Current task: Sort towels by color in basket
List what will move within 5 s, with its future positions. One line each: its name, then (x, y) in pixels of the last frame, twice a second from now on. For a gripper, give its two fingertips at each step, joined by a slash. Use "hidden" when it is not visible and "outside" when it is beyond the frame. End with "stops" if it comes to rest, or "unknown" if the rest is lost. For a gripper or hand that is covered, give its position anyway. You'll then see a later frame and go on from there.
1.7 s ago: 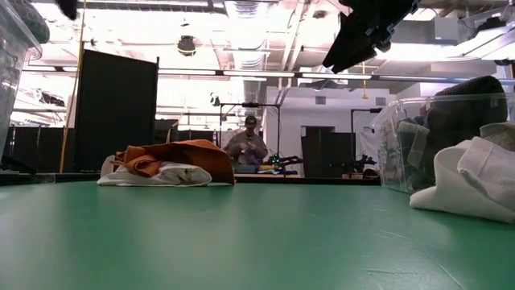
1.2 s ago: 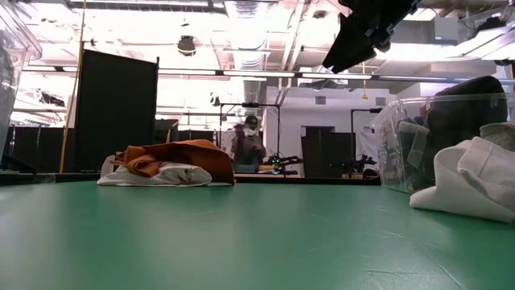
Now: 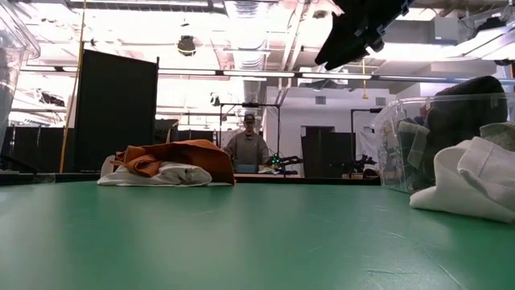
orange towel: (177, 160) (177, 160) (177, 160) (177, 160) (177, 160) (177, 160) (177, 161) (176, 161) (179, 151) (185, 138) (186, 137)
robot's left gripper: outside outside (163, 35)/(158, 35) (168, 110)/(167, 108) (192, 138)/(193, 137) (193, 142)/(198, 140) (189, 152)/(197, 149) (187, 152)/(189, 151) (188, 131)/(188, 131) (192, 103)/(192, 103) (193, 100)/(193, 100)
robot's right gripper: (315, 64)/(324, 69) (275, 106)/(284, 105) (258, 128)/(268, 128) (256, 142)/(266, 141) (253, 140)/(263, 139) (251, 138)/(260, 137) (248, 134)/(257, 134) (248, 134)/(257, 134) (248, 134)/(257, 134) (241, 126)/(249, 128) outside/(196, 27)

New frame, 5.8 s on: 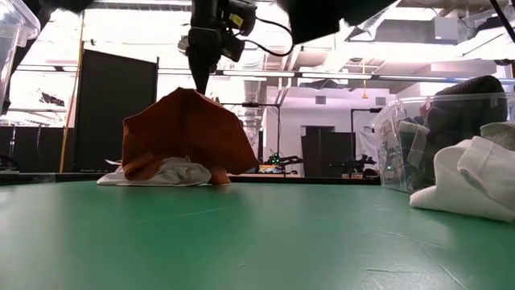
orange towel: (188, 135) (190, 135) (191, 134) (191, 133) (191, 133) (192, 131) (227, 97) (215, 100) (196, 145) (188, 167) (184, 170)
robot's left gripper: (199, 95)/(199, 95) (201, 92)/(201, 92) (202, 90)/(202, 90) (202, 89)/(202, 89) (202, 89)/(202, 89) (202, 88)/(202, 88) (229, 33)/(229, 33) outside (200, 114)/(200, 114) (227, 133)/(220, 127) (194, 193)/(184, 192)
robot's right gripper: outside outside outside outside outside outside outside/(145, 44) outside outside outside outside

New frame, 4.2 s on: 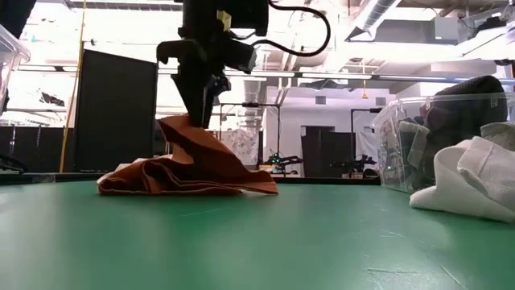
orange towel: (190, 166) (186, 167) (184, 172) (203, 172) (295, 79) (334, 38) (351, 35) (366, 45) (380, 56) (382, 64) (375, 69)
robot's left gripper: (204, 127)/(199, 126) (219, 156)/(213, 151) (194, 201)/(184, 203) (208, 199)/(208, 199) (294, 89)/(293, 89) (337, 16)/(337, 16) (347, 32)/(347, 32) (363, 34)/(363, 34) (372, 30)/(373, 30) (389, 59)/(389, 59) (378, 65)/(378, 65)

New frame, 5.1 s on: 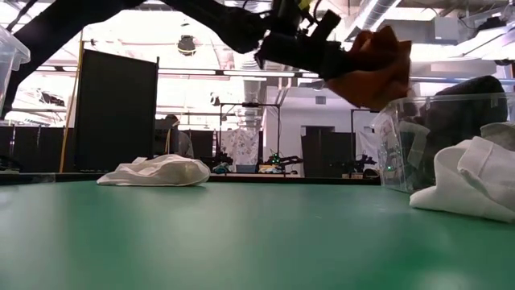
orange towel: (373, 70) (340, 42) (323, 2) (324, 3) (302, 8) (299, 9) (315, 13) (345, 27) (365, 55) (369, 67) (367, 49)
robot's left gripper: (371, 66)/(371, 66) (334, 27)/(334, 27) outside outside outside outside outside (256, 52)/(249, 46) (256, 53)/(251, 45) (260, 33)/(250, 22) (258, 27)/(246, 15)
robot's right gripper: outside outside outside outside outside outside outside (341, 12)/(342, 12) (364, 49)/(366, 49) (364, 74)/(365, 73) (353, 48)/(354, 48)

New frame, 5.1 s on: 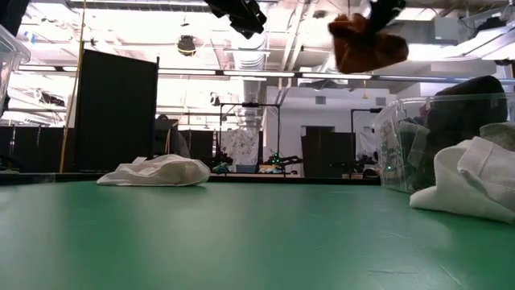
orange towel: (366, 45) (402, 98) (418, 125) (417, 129) (410, 119) stops
white towel: (156, 172) (156, 172) (156, 172) (156, 172) (156, 172) (156, 172) (156, 172) (156, 172) (156, 172) (156, 172) (177, 167)
robot's left gripper: (258, 27)/(246, 15) (257, 6)/outside (255, 3)/outside (254, 8)/outside (252, 16)/(237, 1) (238, 37)/(225, 23) outside outside stops
robot's right gripper: (361, 43)/(361, 43) (404, 94)/(405, 94) (444, 153)/(445, 153) (444, 164)/(447, 164) (434, 124)/(444, 126) (409, 79)/(421, 85) (334, 45)/(338, 58) (245, 96)/(253, 102) (205, 150)/(217, 150) (185, 174)/(201, 174) (202, 183)/(202, 183)

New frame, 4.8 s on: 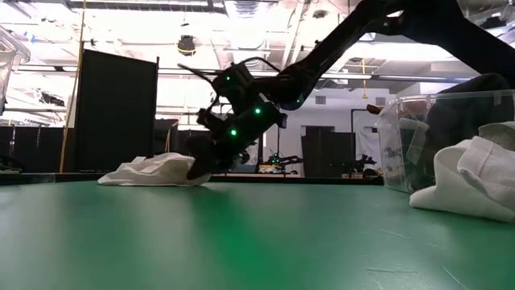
white towel: (157, 171) (207, 161) (266, 150) (295, 153) (257, 167) (257, 163) (257, 163) (257, 163) (257, 163) (257, 163) (272, 175)
robot's left gripper: outside outside (184, 54)/(173, 44) (190, 79)/(178, 72) (187, 67)/(173, 58) (200, 65)/(186, 55) (179, 94)/(164, 84) (162, 79)/(135, 67) (195, 101)/(172, 97) (256, 119)/(230, 125) (290, 195)/(272, 208)
robot's right gripper: (188, 176)/(198, 175) (231, 184)/(231, 184) (316, 125)/(316, 125) (287, 107)/(287, 107) (269, 193)/(269, 191) (275, 69)/(273, 89) (280, 48)/(276, 66) (293, 113)/(288, 109) (295, 113)/(293, 108) (336, 96)/(328, 92) (336, 81)/(333, 79)

